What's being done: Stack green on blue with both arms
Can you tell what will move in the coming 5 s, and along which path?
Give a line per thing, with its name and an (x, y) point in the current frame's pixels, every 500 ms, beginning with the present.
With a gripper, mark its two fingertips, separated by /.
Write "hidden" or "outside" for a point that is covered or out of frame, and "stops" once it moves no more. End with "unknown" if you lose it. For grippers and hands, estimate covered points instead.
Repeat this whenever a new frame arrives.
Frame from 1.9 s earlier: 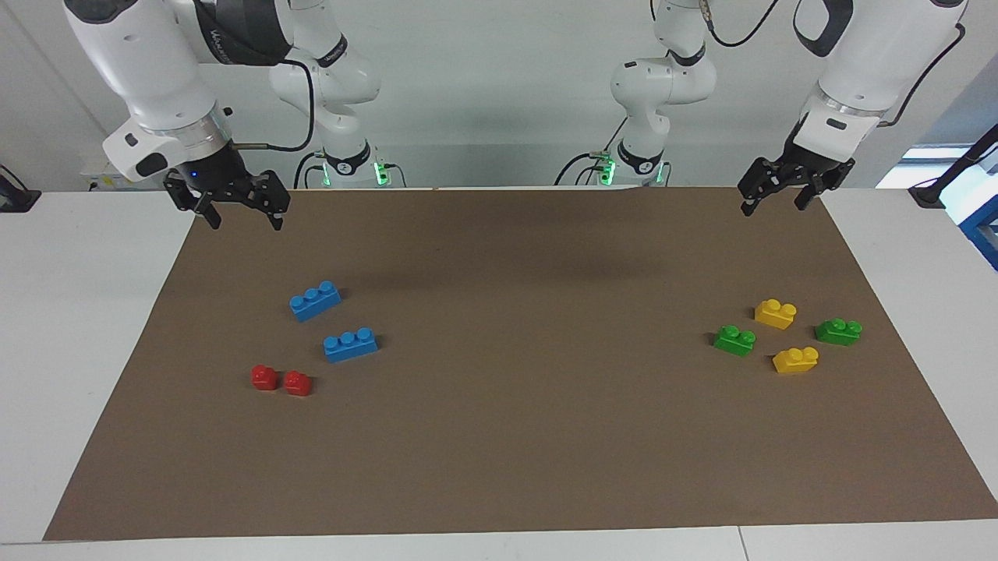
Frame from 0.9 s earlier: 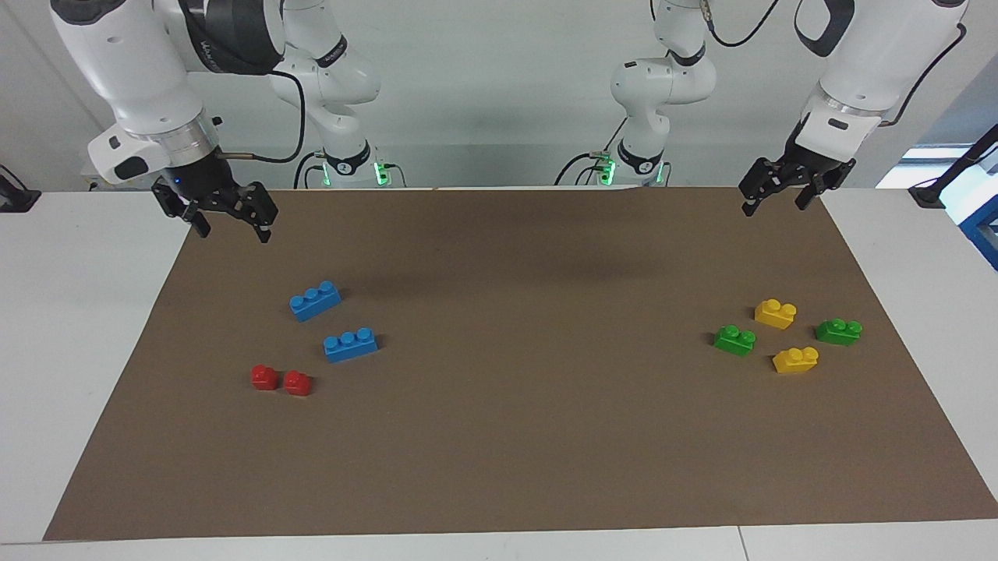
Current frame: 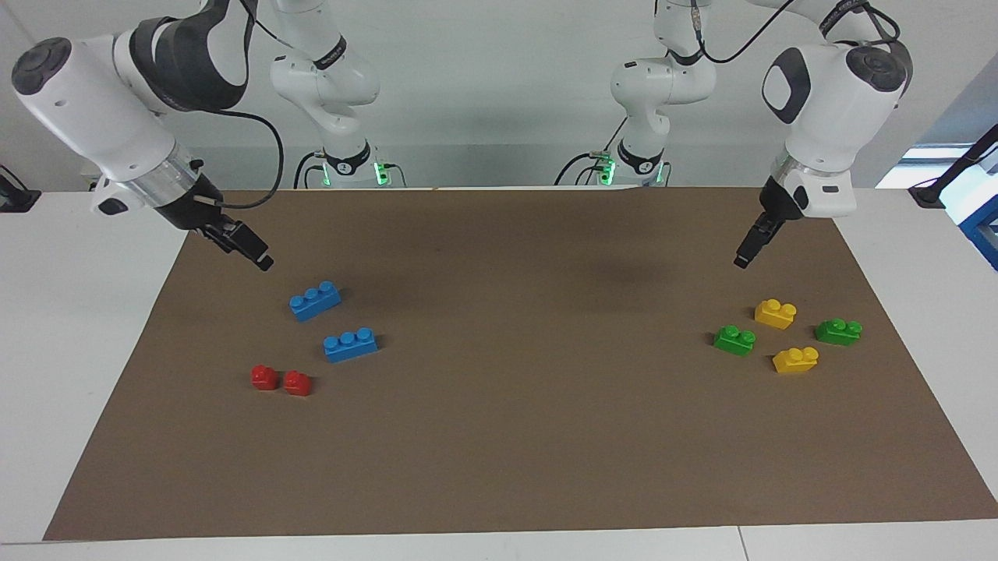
green brick: (734, 340) (734, 340) (734, 340) (734, 340) (734, 340) (734, 340) (733, 343) (738, 336) (728, 306) (709, 267) (691, 246)
robot's left gripper: (742, 269)/(761, 241) (748, 311)/(756, 278) (763, 335)/(758, 300) (759, 351)/(754, 316) (755, 361)/(750, 326) (751, 363)/(747, 328) (745, 355)/(744, 342) (749, 351)/(748, 337) (746, 295)/(747, 280) (729, 264)/(726, 250) (704, 258)/(700, 243)
robot's right gripper: (237, 253)/(269, 269) (266, 272)/(285, 295) (288, 283)/(299, 309) (304, 290)/(309, 321) (303, 300)/(306, 337) (306, 310)/(309, 348) (315, 307)/(320, 345) (317, 315)/(319, 353) (328, 321)/(331, 358) (328, 327)/(330, 364) (334, 331)/(337, 367)

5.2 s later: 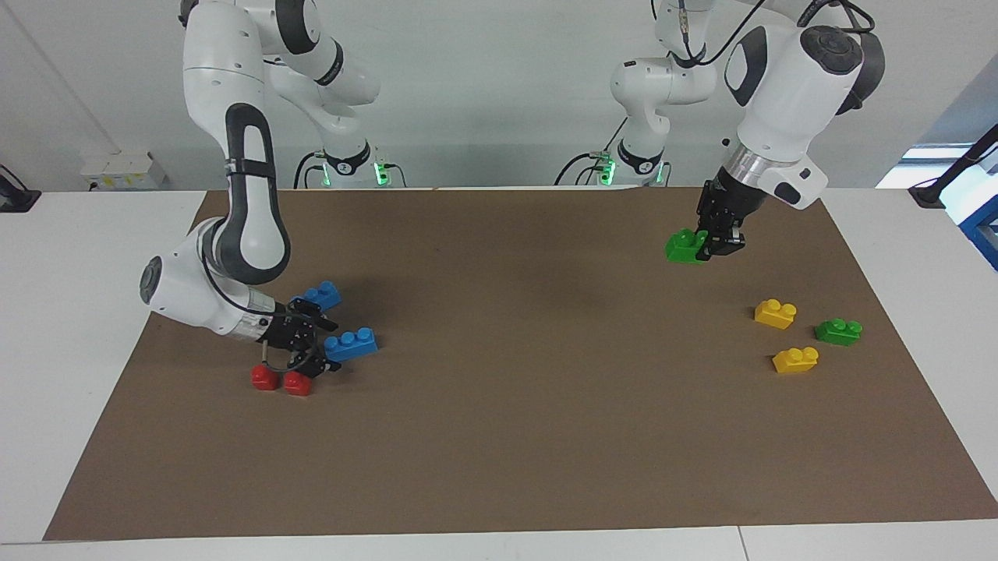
long blue brick: (349, 344) (351, 344) (351, 343) (357, 344) (414, 329) (490, 318) (514, 316) (525, 313) stops
green brick: (686, 246) (684, 245) (683, 245) (683, 245) (681, 245) (680, 245) (680, 245) (678, 245) (663, 246) (629, 249) (597, 251)
robot's left gripper: (701, 257)/(697, 243) (700, 257)/(696, 242) (700, 257)/(696, 242) (700, 257)/(696, 242) (699, 257)/(694, 242) (698, 257)/(693, 242) (699, 256)/(693, 242) (698, 256)/(692, 241) (680, 256)/(675, 241) (645, 258)/(639, 244) (608, 262)/(603, 249)
robot's right gripper: (335, 330)/(338, 367) (338, 335)/(341, 364) (343, 343)/(344, 356) (354, 338)/(355, 352) (413, 326)/(414, 341) (485, 312)/(487, 326) (504, 314)/(504, 328) (524, 308)/(524, 321) stops

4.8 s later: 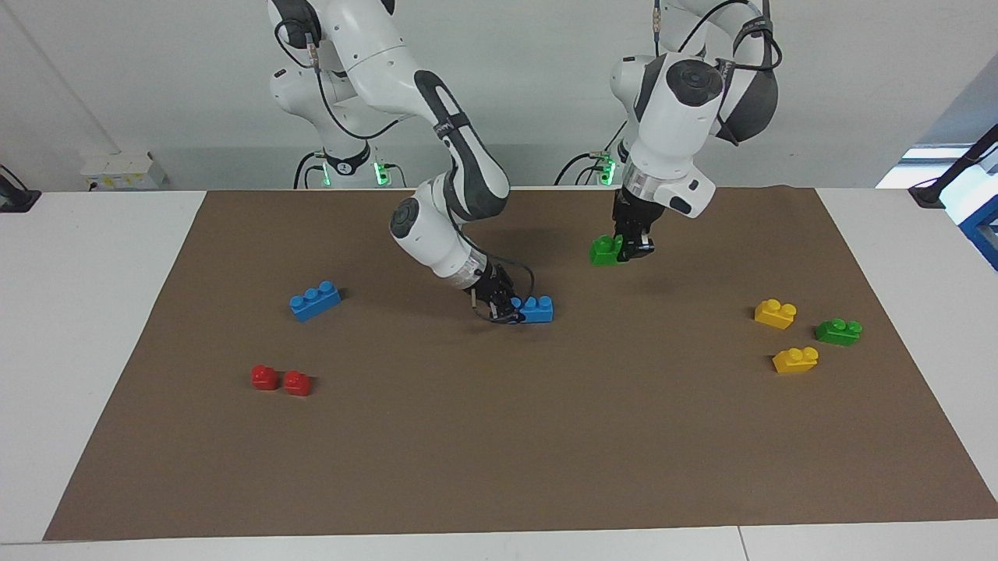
green brick: (608, 249) (585, 252) (560, 256) (556, 258) (550, 267) (544, 276) (541, 283) (539, 289) (539, 294) stops
robot's left gripper: (624, 259)/(619, 246) (594, 262)/(589, 249) (574, 265)/(568, 252) (569, 267)/(564, 255) (563, 278)/(558, 266) (556, 285)/(552, 274) (552, 292)/(548, 280) (550, 298)/(547, 287) (552, 307)/(549, 296) (555, 311)/(551, 296) (567, 318)/(559, 288)

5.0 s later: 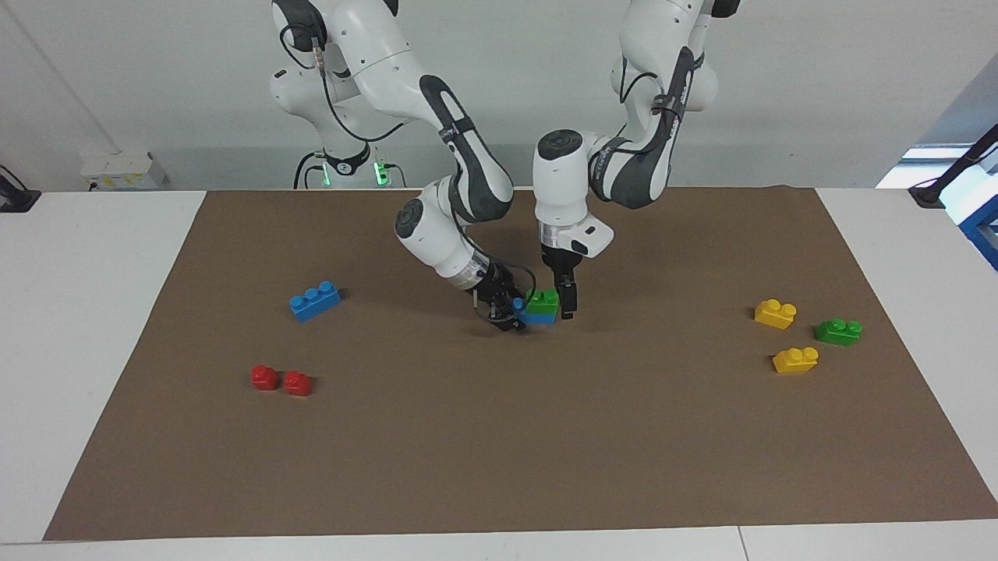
robot's left gripper: (567, 317)/(559, 288) (606, 304)/(594, 273) (676, 292)/(671, 258) (736, 271)/(753, 242) (770, 248)/(807, 231) (773, 230)/(819, 220) (767, 214)/(816, 207) stops
robot's right gripper: (521, 302)/(522, 327) (518, 299)/(519, 332) (496, 299)/(496, 335) (451, 304)/(458, 340) (375, 305)/(394, 337) (286, 282)/(336, 287) (242, 262)/(301, 257) (243, 245)/(300, 242) (241, 243)/(297, 241) stops

